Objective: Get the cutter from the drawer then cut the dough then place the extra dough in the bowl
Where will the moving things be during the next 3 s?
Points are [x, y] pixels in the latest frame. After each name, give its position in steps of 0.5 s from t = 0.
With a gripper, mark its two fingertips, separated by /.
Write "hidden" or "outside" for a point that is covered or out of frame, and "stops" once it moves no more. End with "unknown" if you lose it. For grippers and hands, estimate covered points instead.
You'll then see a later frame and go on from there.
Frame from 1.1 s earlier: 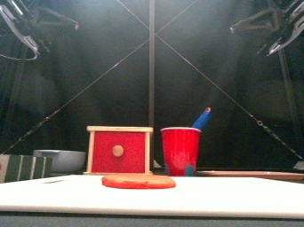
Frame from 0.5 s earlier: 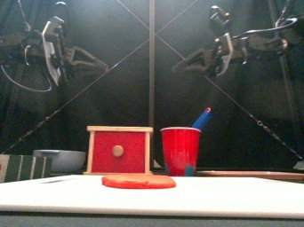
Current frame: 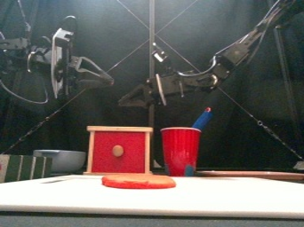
robot's left gripper: [103, 81]/[104, 73] [102, 105]/[111, 83] [105, 130]/[118, 107] [98, 148]/[115, 125] [103, 156]/[119, 135] [105, 154]/[118, 139] [101, 155]/[115, 139]
robot's right gripper: [123, 101]/[123, 101] [115, 119]/[115, 119] [114, 128]/[114, 128] [112, 128]/[112, 128] stops

